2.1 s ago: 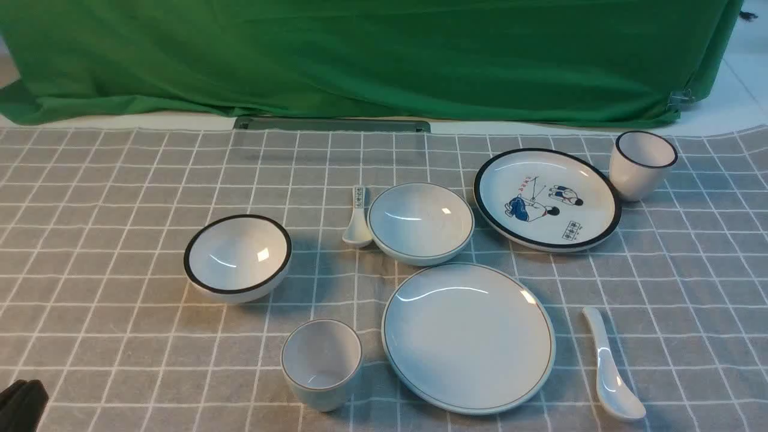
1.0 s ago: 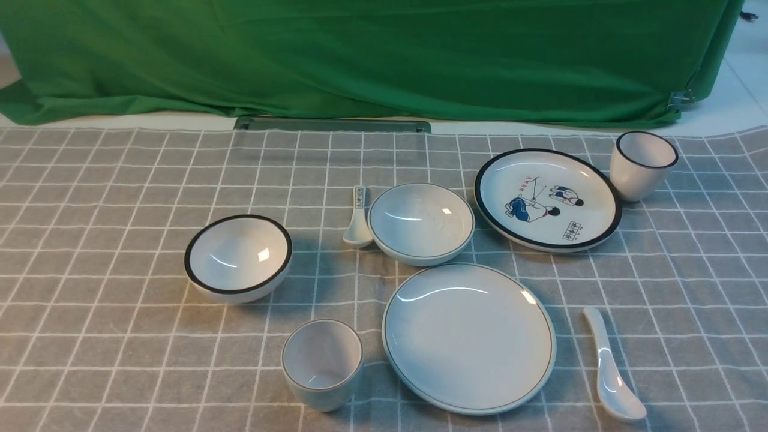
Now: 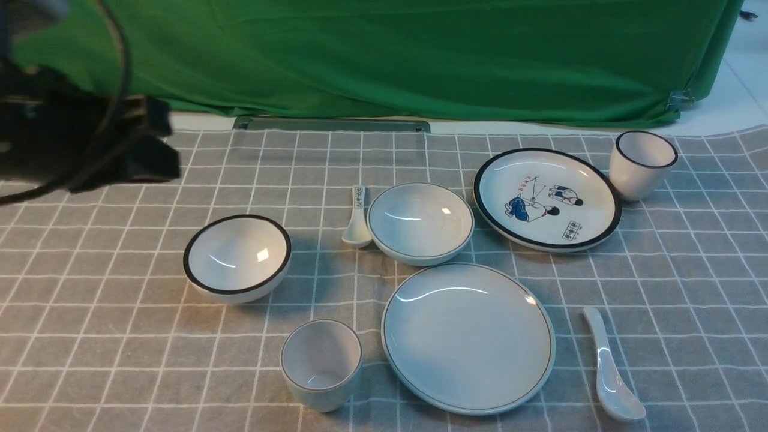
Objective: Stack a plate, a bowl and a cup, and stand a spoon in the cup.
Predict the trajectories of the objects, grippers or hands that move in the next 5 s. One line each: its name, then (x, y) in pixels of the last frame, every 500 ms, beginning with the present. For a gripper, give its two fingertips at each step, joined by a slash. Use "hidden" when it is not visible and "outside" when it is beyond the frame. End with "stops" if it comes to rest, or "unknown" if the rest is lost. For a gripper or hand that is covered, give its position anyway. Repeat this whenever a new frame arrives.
white bowl with thin rim: (420, 224) (420, 224) (426, 221) (453, 203) (481, 185) (482, 310) (475, 320) stops
white cup with thin rim: (322, 365) (322, 365) (322, 365) (322, 365) (322, 365) (322, 365) (322, 365) (322, 365) (322, 365) (321, 364) (338, 330)
robot's left gripper: (169, 169)/(170, 168) (363, 185)/(363, 185) (368, 205)/(399, 213) (382, 224)/(391, 226) (421, 170)/(424, 171) (432, 290)/(435, 291) (395, 287)/(422, 296) (289, 277)/(305, 282) (280, 324)/(285, 325) (263, 330)/(319, 339) (300, 339)/(305, 340)
robot's right gripper: outside outside outside outside outside outside outside outside (731, 299)/(738, 296) (731, 305)/(738, 302) (727, 294)/(734, 291)

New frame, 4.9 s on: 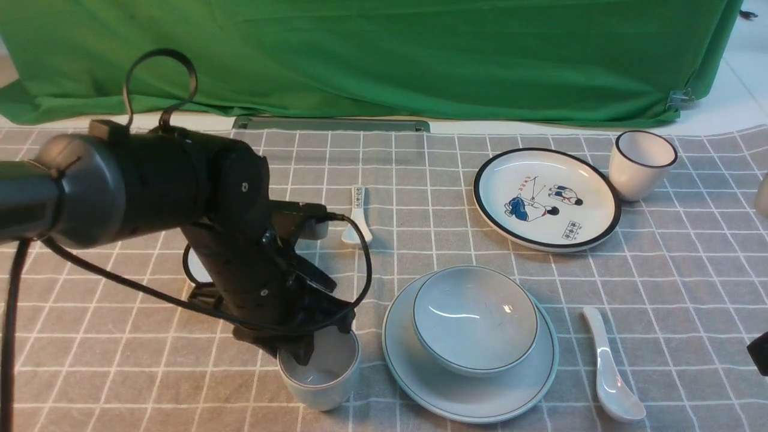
white cup with thin rim: (319, 362) (412, 249) (477, 307) (473, 302) stops
large plain white spoon: (612, 368) (612, 368) (612, 368) (612, 368) (620, 368) (584, 297) (507, 206) (489, 242) (474, 270) stops
robot's left gripper: (288, 355)/(308, 359) (399, 238)/(402, 238) (446, 294)/(450, 295) (425, 266)/(457, 281) (330, 108)/(332, 109) (145, 138)/(146, 139) (142, 187)/(144, 188) (147, 178)/(148, 178) (145, 179)/(146, 179) (68, 107)/(69, 107) outside
robot's right gripper: (727, 294)/(734, 291) (716, 257)/(723, 254) (671, 289)/(678, 286) (599, 266)/(630, 258) (551, 306)/(589, 299) (556, 196)/(572, 192) (460, 119)/(478, 114) (439, 185)/(455, 179) (434, 204)/(461, 192) (587, 135)/(592, 132) outside

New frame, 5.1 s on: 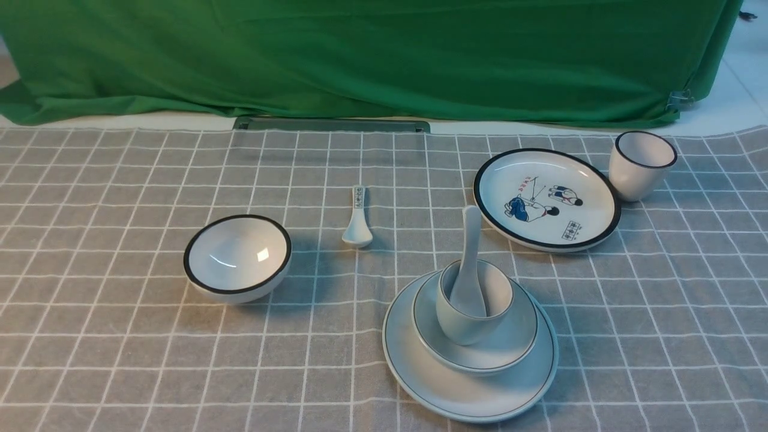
robot's left gripper: outside outside outside outside (7, 401)/(9, 401) (0, 399)/(2, 400) stops

